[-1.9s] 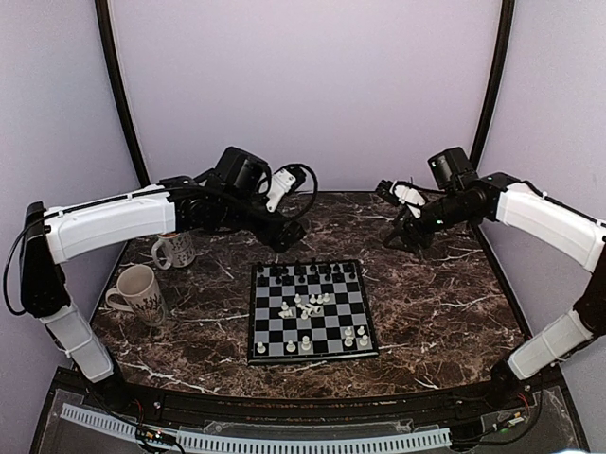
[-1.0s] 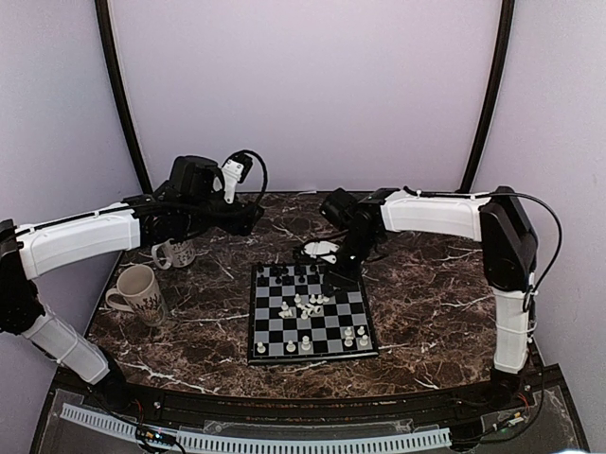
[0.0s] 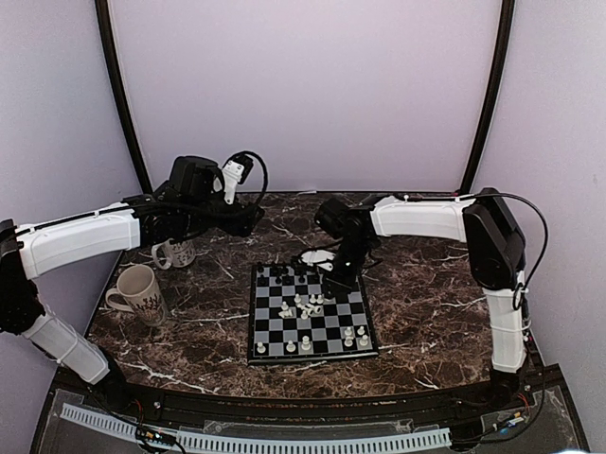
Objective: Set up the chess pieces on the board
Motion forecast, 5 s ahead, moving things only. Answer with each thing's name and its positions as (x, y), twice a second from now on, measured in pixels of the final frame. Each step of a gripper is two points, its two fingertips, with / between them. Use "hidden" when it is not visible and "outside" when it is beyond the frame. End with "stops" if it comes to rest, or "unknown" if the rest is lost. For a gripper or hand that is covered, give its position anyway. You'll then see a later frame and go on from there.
white pawn: (327, 298) hidden hidden (332, 331) stops
white bishop: (316, 308) (316, 308) (316, 308) hidden (316, 308) (316, 308) (316, 308) hidden hidden (330, 275) (332, 278)
robot's left gripper: (236, 201)/(262, 212) (238, 203)/(264, 215) (240, 205)/(265, 217) (240, 206)/(266, 219) (240, 208)/(265, 221) (240, 208)/(265, 221) (240, 208)/(265, 221) (240, 208)/(265, 221) (243, 212)/(267, 222) (280, 248)/(293, 246) (324, 278)/(331, 274)
robot's right gripper: (328, 297)/(328, 295) (331, 320)/(331, 318) (333, 331)/(333, 328) (333, 335)/(333, 328) (328, 323)/(328, 314) (319, 307)/(321, 299) (317, 310)/(319, 300) (318, 310)/(320, 303) (327, 302)/(328, 295) (338, 281)/(339, 275) (335, 282)/(337, 275)

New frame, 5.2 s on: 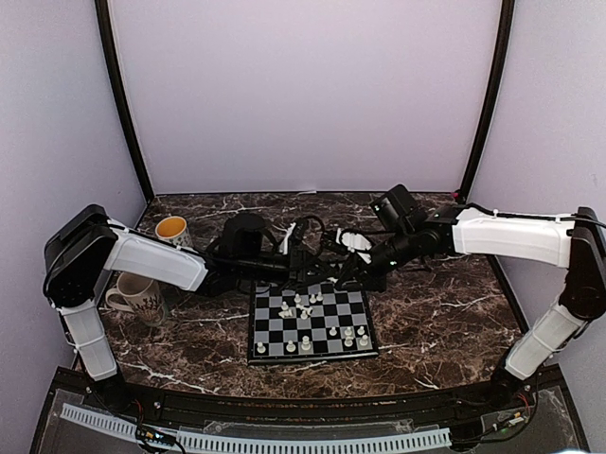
white bishop: (332, 280) (332, 280) (332, 280) (328, 290) (326, 303) hidden hidden hidden (333, 344) stops
robot's left gripper: (328, 276)/(333, 272) (331, 277)/(335, 273) (332, 277)/(334, 276) (320, 269)/(322, 270) (330, 304)/(331, 307) (338, 332)/(339, 336) (338, 340)/(338, 343) (336, 338)/(338, 348) (339, 310)/(342, 327) (255, 220)/(270, 232) (238, 209)/(254, 219)
robot's right gripper: (337, 286)/(338, 280) (337, 287)/(338, 280) (337, 286)/(338, 278) (360, 269)/(364, 253) (364, 266)/(369, 252) (364, 265)/(370, 251) (363, 270)/(368, 256) (362, 272)/(368, 259) (361, 266)/(366, 253) (339, 275)/(344, 263) (312, 306)/(315, 295)

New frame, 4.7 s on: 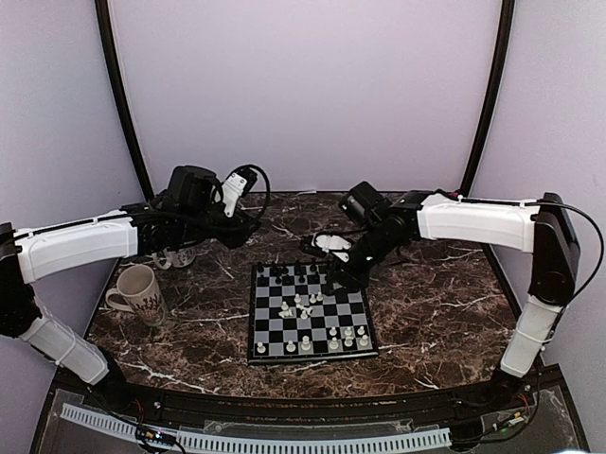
white king: (305, 308) (305, 308) (305, 308) (305, 308) (305, 308) (305, 306) (308, 297) (314, 285) (329, 273) stops
robot's left gripper: (245, 215)/(260, 225) (235, 203)/(252, 213) (235, 204)/(252, 214) (236, 205)/(253, 215) (237, 205)/(253, 215) (237, 206)/(253, 215) (237, 206)/(254, 216) (253, 220)/(268, 226) (293, 255)/(303, 254) (315, 264)/(324, 262) (323, 270)/(329, 268)
robot's right gripper: (327, 293)/(330, 280) (306, 306)/(309, 295) (307, 311)/(310, 301) (308, 314)/(311, 304) (308, 315)/(312, 304) (306, 311)/(310, 301) (310, 310)/(313, 304) (323, 288)/(325, 282) (335, 278)/(337, 272) stops

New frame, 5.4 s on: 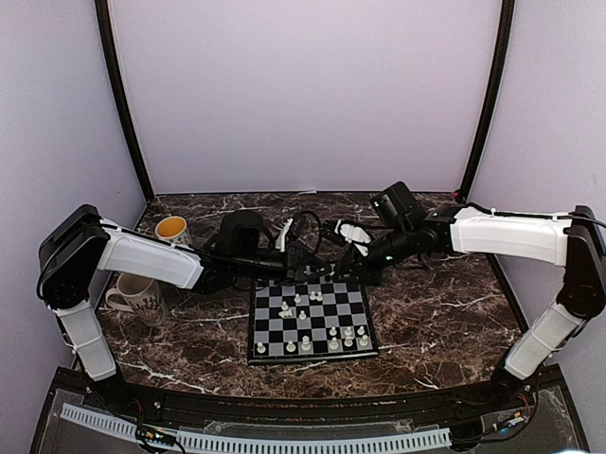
white king: (328, 271) (329, 270) (314, 254) hidden hidden hidden hidden (320, 345) stops
robot's left gripper: (326, 272)/(330, 270) (323, 266)/(326, 266) (313, 269)/(317, 272) (324, 329)/(326, 334) (324, 336)/(325, 342) (321, 338)/(322, 349) (320, 329)/(323, 346) (274, 231)/(285, 243) (242, 223)/(255, 228) (228, 206)/(242, 211) (227, 208)/(241, 213)
robot's right gripper: (334, 279)/(336, 272) (338, 280)/(343, 266) (351, 260)/(359, 245) (353, 260)/(361, 246) (352, 264)/(360, 250) (351, 267)/(358, 253) (351, 269)/(358, 255) (342, 264)/(347, 252) (315, 293)/(318, 282) (289, 313)/(290, 301) (290, 319)/(291, 307)

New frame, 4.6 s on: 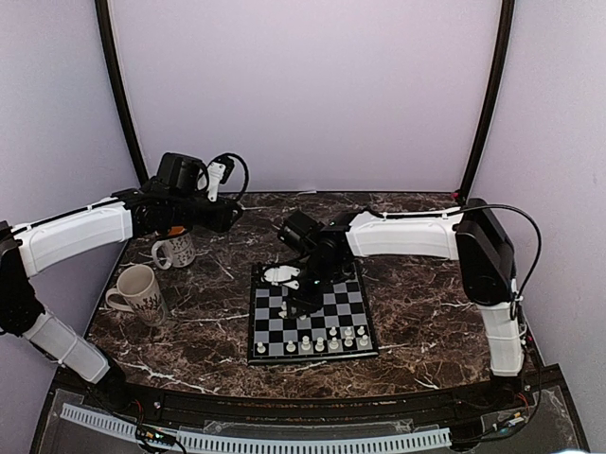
white knight: (286, 313) (286, 313) (286, 313) (294, 290) (303, 267) (309, 257) (308, 257) (308, 258) (307, 260) (288, 266) hidden
robot's left gripper: (227, 208)/(241, 212) (227, 208)/(242, 213) (228, 209)/(243, 214) (228, 209)/(243, 214) (247, 226)/(258, 223) (289, 252)/(296, 247) (301, 255)/(306, 251) (304, 256)/(307, 253) (303, 251)/(305, 251) (286, 281)/(288, 283) (275, 325)/(276, 328)
robot's right gripper: (291, 317)/(292, 305) (289, 320)/(290, 307) (291, 320)/(291, 311) (289, 315)/(290, 309) (312, 269)/(313, 264) (312, 262)/(314, 258) (312, 262)/(314, 258) (311, 263)/(313, 258) (322, 272)/(326, 262) (360, 278)/(364, 268) (358, 275)/(363, 265)

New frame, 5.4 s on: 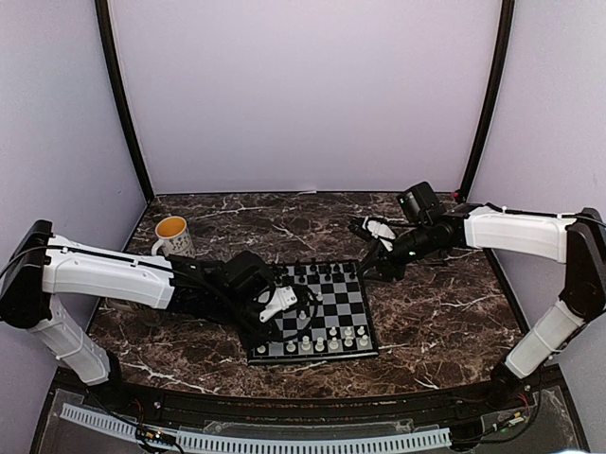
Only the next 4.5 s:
robot's left gripper: (277, 333)/(278, 336) (279, 340)/(280, 343) (279, 342)/(280, 345) (272, 338)/(276, 350) (280, 288)/(289, 299) (282, 295)/(292, 304) (285, 303)/(288, 306) (270, 306)/(272, 308) (259, 324)/(260, 326) (260, 332)/(264, 335)

